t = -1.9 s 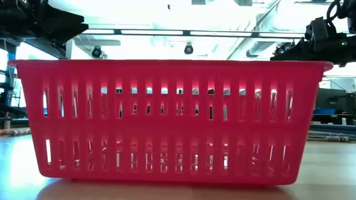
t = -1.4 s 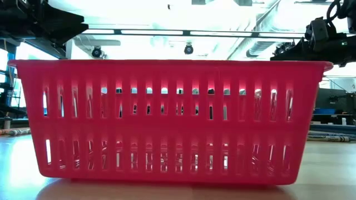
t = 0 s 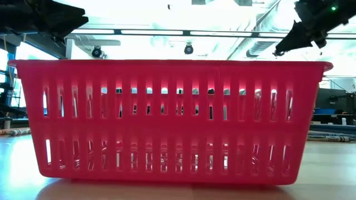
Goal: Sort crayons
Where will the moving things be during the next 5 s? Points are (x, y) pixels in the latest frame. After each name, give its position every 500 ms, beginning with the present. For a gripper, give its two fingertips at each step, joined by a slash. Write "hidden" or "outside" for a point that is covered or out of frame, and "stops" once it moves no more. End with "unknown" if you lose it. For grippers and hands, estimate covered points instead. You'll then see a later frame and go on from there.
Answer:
robot's right gripper: (276, 50)/(278, 51) (266, 64)/(268, 64) (268, 78)/(270, 78) (271, 104)/(274, 103) (279, 118)/(281, 117) (273, 118)/(276, 118) (272, 118)/(275, 117) (266, 124)/(269, 123) (270, 127)/(273, 125) (275, 120)/(278, 118) (277, 127)/(280, 126)

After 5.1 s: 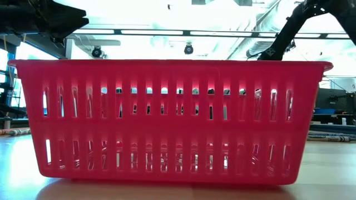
robot's left gripper: (89, 20)/(86, 14) (89, 20)/(86, 14) (89, 20)/(86, 14) (89, 20)/(86, 14) (89, 20)/(86, 14) (88, 18)/(86, 13) (87, 11)/(84, 5) stops
robot's right gripper: (277, 127)/(280, 126) (276, 128)/(277, 128) (279, 112)/(279, 112) (267, 85)/(267, 85) (291, 64)/(291, 64) outside outside outside outside outside outside

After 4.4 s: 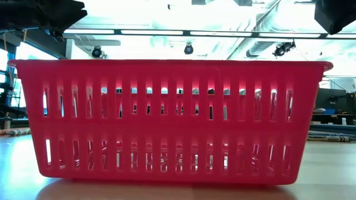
robot's right gripper: outside outside outside (320, 81)/(320, 79) (282, 106)/(283, 104) (270, 113)/(272, 112) (265, 115)/(268, 114) (268, 124)/(270, 123) (268, 125)/(271, 124) (268, 128)/(271, 128) (268, 129)/(270, 128)

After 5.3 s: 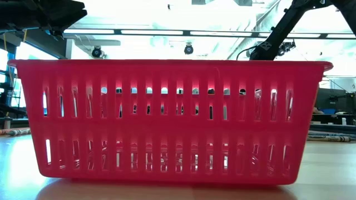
red crayon: hidden hidden hidden (308, 52) (352, 33) hidden hidden hidden hidden hidden hidden
robot's right gripper: (269, 129)/(270, 129) (274, 115)/(274, 115) (282, 81)/(282, 81) (303, 53)/(303, 53) outside outside outside outside (332, 70)/(333, 72) (277, 86)/(278, 85) (263, 96)/(264, 96)

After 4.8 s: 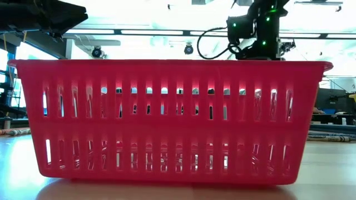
robot's right gripper: (266, 92)/(267, 91) (265, 104)/(266, 104) (263, 111)/(265, 110) (263, 112)/(266, 111) (264, 116)/(267, 114) (263, 116)/(266, 115) (276, 129)/(278, 127) (266, 122)/(267, 120) (263, 127)/(265, 126) (260, 128)/(263, 127) (264, 133)/(266, 133)

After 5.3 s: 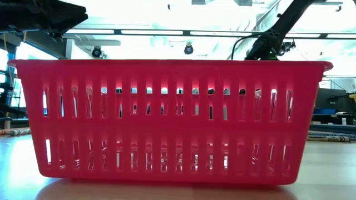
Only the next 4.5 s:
dark gray crayon: hidden hidden hidden (189, 26) (176, 31) (164, 37) (161, 39) (187, 49) (167, 120) (144, 162)
robot's right gripper: (263, 131)/(263, 131) (254, 114)/(254, 114) (204, 62)/(204, 62) (182, 3)/(182, 3) (164, 50)/(164, 50) (160, 49)/(160, 51) (161, 50)/(160, 52) (171, 25)/(168, 36) (184, 3)/(179, 26) (211, 83)/(212, 88)

